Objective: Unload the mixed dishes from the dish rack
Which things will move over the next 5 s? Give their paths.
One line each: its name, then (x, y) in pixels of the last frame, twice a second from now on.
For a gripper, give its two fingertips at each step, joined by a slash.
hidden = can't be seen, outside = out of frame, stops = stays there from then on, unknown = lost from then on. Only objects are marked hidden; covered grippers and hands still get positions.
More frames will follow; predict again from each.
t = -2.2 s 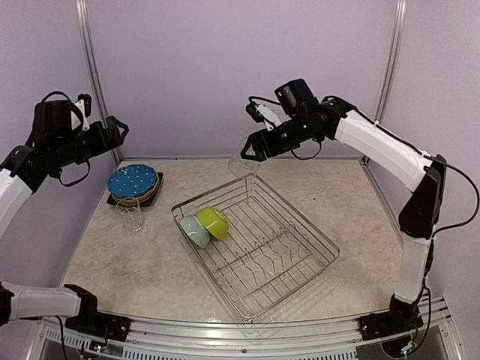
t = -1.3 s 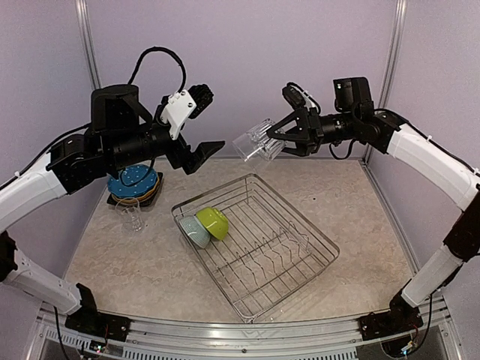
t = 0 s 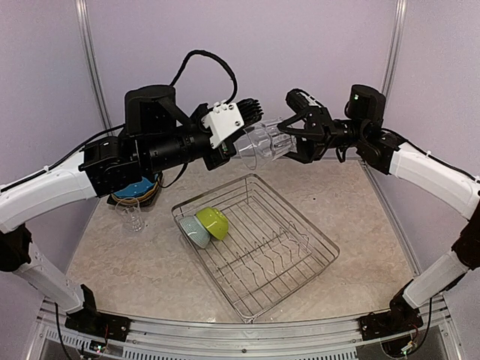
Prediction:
clear drinking glass: (264, 142) (236, 135) (138, 135) (97, 158) (91, 191) (103, 207) (108, 216) stops
robot's left gripper: (251, 126)/(251, 128) (218, 124)/(219, 125) (116, 125)/(117, 124) (77, 172)/(78, 172) (85, 202)/(86, 201) (99, 218)/(100, 217) (102, 228)/(103, 225) (97, 230)/(104, 218) (97, 223)/(103, 212) (97, 218)/(103, 205) (80, 194)/(95, 169)
robot's right gripper: (279, 130)/(272, 148) (286, 116)/(282, 140) (282, 116)/(287, 133) (282, 129)/(290, 142) (282, 135)/(292, 146) (282, 143)/(294, 153) (283, 146)/(295, 156) (284, 147)/(297, 157) (284, 149)/(296, 158) (283, 149)/(296, 159) (272, 160)/(286, 158)

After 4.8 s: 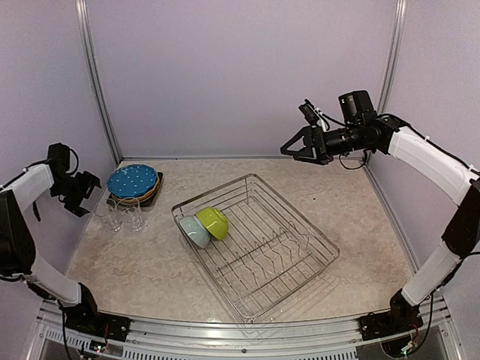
lime green bowl: (212, 223) (212, 223) (212, 223) (212, 223) (211, 223) (210, 222) (208, 218) (211, 206) (215, 193) (218, 182) (214, 183)
robot's left gripper: (88, 210)/(100, 188) (72, 180)/(89, 155) (69, 178)/(86, 152) (69, 180)/(87, 154) (71, 180)/(88, 154) (72, 181)/(89, 154) (73, 181)/(90, 155) (77, 179)/(96, 154) (106, 159)/(132, 147) (122, 151)/(151, 145) (148, 150)/(176, 163)
robot's right gripper: (281, 151)/(294, 158) (256, 184)/(272, 170) (227, 228)/(240, 201) (215, 237)/(227, 209) (211, 237)/(223, 210) (210, 232)/(219, 211) (210, 228)/(217, 211) (212, 219)/(221, 202) (216, 195)/(227, 180) (218, 194)/(229, 180) (217, 188)/(229, 176)

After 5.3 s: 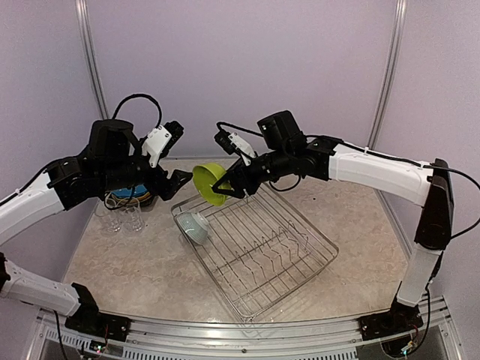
lime green bowl: (211, 184) (207, 186) (202, 185) (162, 176) (122, 201) (107, 232) (108, 242) stops
robot's left gripper: (169, 153)/(191, 176) (188, 160)/(197, 174) (196, 168)/(196, 169) (154, 167)/(154, 167) (102, 214)/(103, 214) (99, 246)/(99, 245) (103, 261)/(103, 260) (107, 255)/(107, 253) (106, 258)/(108, 253) (95, 256)/(102, 238) (88, 207)/(103, 188)
robot's right gripper: (214, 189)/(224, 178) (212, 191)/(218, 181) (211, 188)/(219, 180) (223, 170)/(237, 160) (229, 170)/(247, 157) (230, 173)/(247, 160) (231, 174)/(248, 161) (232, 174)/(249, 162) (232, 175)/(250, 162) (234, 179)/(252, 166) (230, 188)/(246, 177)

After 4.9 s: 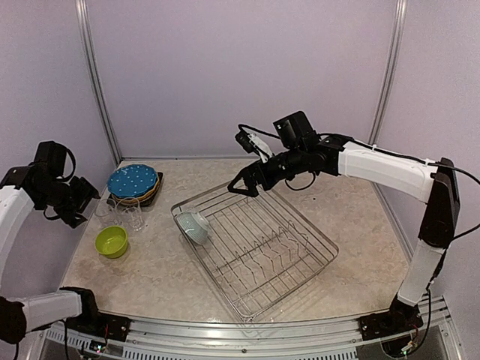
pale blue-green patterned bowl: (193, 228) (193, 228) (193, 228) (193, 228) (193, 228) (193, 227) (195, 227) (199, 225) (203, 212) (207, 198) (215, 192)
robot's left gripper: (86, 218)/(99, 198) (139, 176)/(164, 171) (182, 189)/(204, 199) (192, 203)/(209, 215) (198, 213)/(212, 225) (200, 216)/(211, 228) (201, 216)/(210, 226) (205, 215)/(215, 224) (208, 200)/(219, 205) (208, 187)/(220, 186) (214, 185)/(226, 180)
robot's right gripper: (230, 189)/(247, 177) (244, 178)/(261, 172) (262, 173)/(279, 170) (271, 175)/(288, 172) (271, 176)/(289, 173) (271, 175)/(288, 172) (271, 175)/(288, 172) (271, 175)/(289, 172) (275, 177)/(293, 170) (262, 189)/(281, 168) (244, 201)/(261, 172)

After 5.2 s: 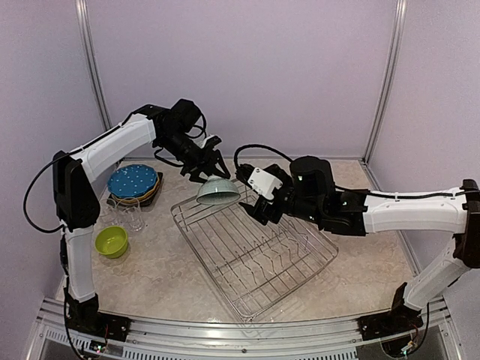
pale blue-green patterned bowl: (217, 191) (221, 189) (223, 188) (228, 187) (233, 199) (238, 189) (242, 157) (242, 159) (241, 163) (238, 164) (226, 164)
robot's left gripper: (217, 184)/(228, 178) (222, 182)/(232, 174) (225, 181)/(235, 173) (227, 180)/(238, 169) (193, 162)/(213, 143) (151, 140)/(173, 123) (166, 119)/(197, 114) (210, 137)/(235, 145) (220, 149)/(230, 154) (225, 156)/(226, 157) (209, 161)/(210, 161)
robot's right gripper: (240, 204)/(256, 176) (238, 204)/(251, 179) (242, 186)/(249, 175) (246, 176)/(246, 175) (248, 188)/(248, 187) (258, 180)/(259, 179) (266, 145)/(267, 145) (261, 161)/(261, 161) (258, 164)/(259, 164) (257, 164)/(262, 164) (242, 151)/(269, 151)

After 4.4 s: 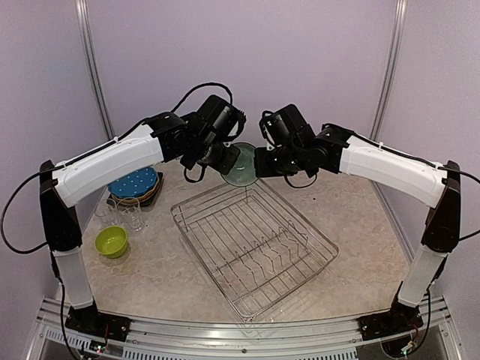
pale blue-green patterned bowl: (240, 164) (228, 164) (183, 168) (128, 194) (101, 221) (101, 222) (107, 232) (110, 237) stops
robot's left gripper: (225, 156)/(226, 157) (216, 161)/(217, 162) (167, 170)/(168, 170) (109, 207)/(110, 206) (93, 237)/(94, 236) (95, 238)/(96, 237) (101, 249)/(101, 248) (100, 251)/(104, 243) (94, 252)/(103, 234) (82, 220)/(97, 192) (95, 173)/(117, 150)
robot's right gripper: (259, 165)/(260, 165) (243, 153)/(269, 154) (239, 150)/(270, 150) (236, 148)/(266, 147) (235, 149)/(265, 148) (235, 150)/(265, 149) (236, 150)/(266, 148) (236, 150)/(266, 148) (237, 149)/(267, 148) (238, 150)/(268, 148) (264, 142)/(293, 140)

